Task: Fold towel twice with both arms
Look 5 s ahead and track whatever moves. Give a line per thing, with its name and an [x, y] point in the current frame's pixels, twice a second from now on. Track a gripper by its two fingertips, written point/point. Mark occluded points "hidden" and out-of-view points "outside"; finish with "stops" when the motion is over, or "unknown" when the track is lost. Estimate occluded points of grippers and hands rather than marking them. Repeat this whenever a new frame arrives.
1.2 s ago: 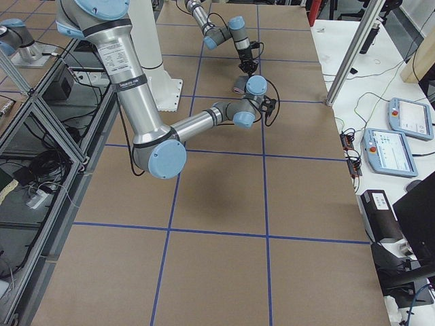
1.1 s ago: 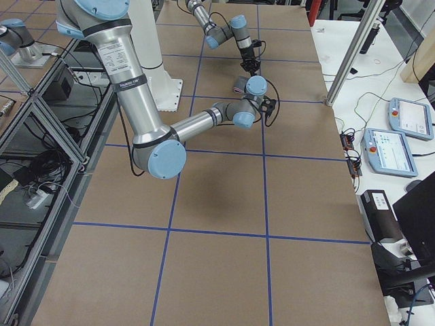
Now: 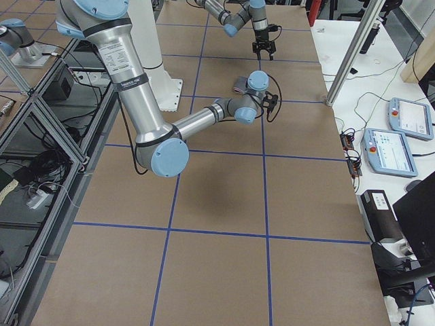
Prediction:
robot's left gripper: [259, 58]/[271, 59] [271, 34]/[278, 36] [271, 12]/[272, 18] outside/[262, 2] outside/[250, 3] outside outside stops
robot's right gripper: [255, 100]/[249, 115] [270, 110]/[265, 126] [280, 145]/[282, 161] [279, 174]/[282, 193] [271, 182]/[272, 203] [252, 202]/[253, 226] [239, 211]/[238, 235] [230, 210]/[228, 235] [231, 211]/[229, 235] [234, 209]/[233, 233] [236, 205]/[236, 229]

